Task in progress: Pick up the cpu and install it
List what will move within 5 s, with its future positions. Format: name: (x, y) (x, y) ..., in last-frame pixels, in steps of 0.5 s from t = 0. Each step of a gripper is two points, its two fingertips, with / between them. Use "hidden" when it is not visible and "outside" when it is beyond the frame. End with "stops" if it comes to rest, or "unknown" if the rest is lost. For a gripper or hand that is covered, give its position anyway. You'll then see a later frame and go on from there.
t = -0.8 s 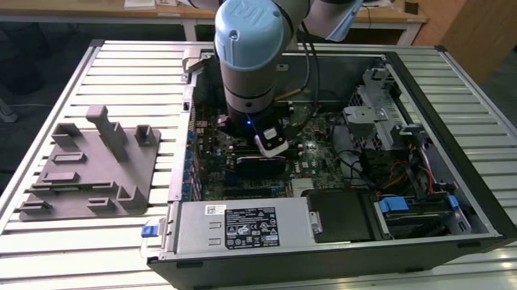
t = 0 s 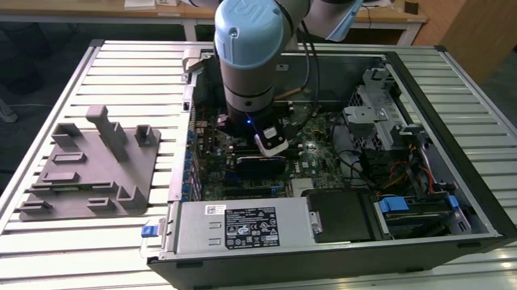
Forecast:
gripper: (251, 144)/(250, 144) (251, 143)/(251, 143) (251, 142)/(251, 142) (251, 141)/(251, 141) (251, 140)/(251, 140) (252, 143)/(252, 143) (257, 142)/(257, 142) (265, 141)/(264, 141) (270, 138)/(269, 138) (270, 134)/(270, 134) (270, 129)/(270, 129)

